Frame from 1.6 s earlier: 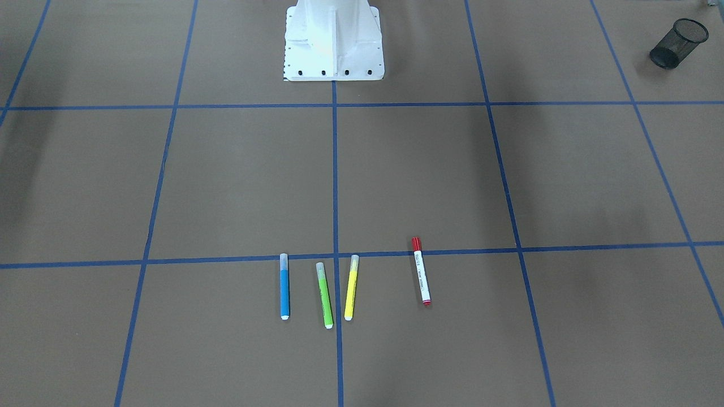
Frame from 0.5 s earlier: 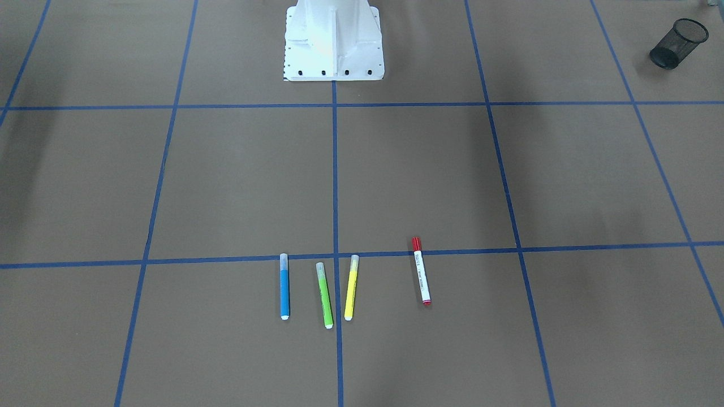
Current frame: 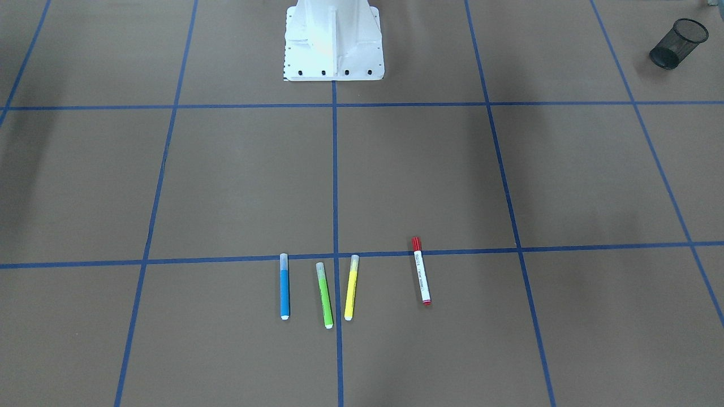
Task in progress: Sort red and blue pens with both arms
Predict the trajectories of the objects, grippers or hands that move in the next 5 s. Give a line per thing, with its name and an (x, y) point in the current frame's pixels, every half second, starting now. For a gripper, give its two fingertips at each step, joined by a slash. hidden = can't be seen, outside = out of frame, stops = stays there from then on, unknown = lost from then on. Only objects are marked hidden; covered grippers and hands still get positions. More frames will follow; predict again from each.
white marker with red cap: (422, 271) (422, 271) (422, 271) (422, 271) (422, 271) (422, 271) (422, 271) (422, 271) (425, 272) (450, 279) (481, 283)
robot's left gripper: outside/(723, 117) outside (721, 192)/(668, 185) (610, 241)/(558, 234) (490, 265)/(445, 264) (450, 262)/(408, 262) (437, 257)/(402, 258) (431, 258)/(403, 258) (420, 256)/(409, 257) (422, 256)/(415, 257) (476, 268)/(468, 270)
robot's right gripper: outside outside outside outside (31, 230)/outside (66, 248)/(14, 254) (85, 254)/(33, 259) (89, 254)/(38, 260) (89, 254)/(38, 260) (100, 255)/(48, 261) (179, 277)/(125, 287)

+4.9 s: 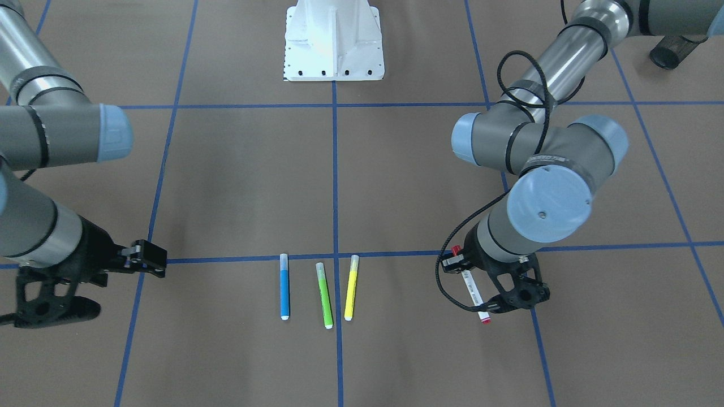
white marker with red cap: (471, 285) (523, 275) (575, 266) (607, 253) (622, 237) (638, 222) (644, 219) (646, 219) hidden hidden hidden
blue pen: (284, 286) (284, 286) (284, 286) (284, 286) (284, 286) (284, 286) (285, 286) (277, 288) (259, 293) (242, 297) hidden
robot's left gripper: (462, 266)/(454, 268) (541, 257)/(533, 259) (574, 242)/(566, 245) (605, 230)/(597, 232) (623, 203)/(614, 204) (628, 201)/(619, 202) (634, 201)/(626, 202) (636, 201)/(627, 202) (647, 196)/(638, 197) (723, 177)/(714, 178) outside
robot's right gripper: (161, 272)/(107, 281) (227, 292)/(176, 304) (271, 289)/(223, 299) (283, 278)/(239, 286) (291, 276)/(251, 283) (298, 273)/(263, 278) (297, 273)/(274, 276) (288, 275)/(280, 276) (281, 279)/(273, 280) (254, 279)/(245, 280) (194, 289)/(184, 289)

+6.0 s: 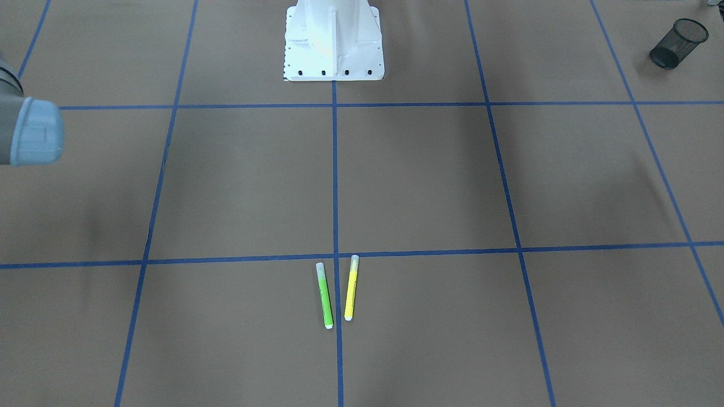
white marker with red cap: hidden hidden hidden (711, 4) (695, 8) (689, 15) (678, 38) stops
robot's left gripper: outside outside (714, 1)/(712, 3) outside outside/(676, 1) (671, 2)/(672, 5) outside/(679, 11) outside/(711, 16) outside outside outside

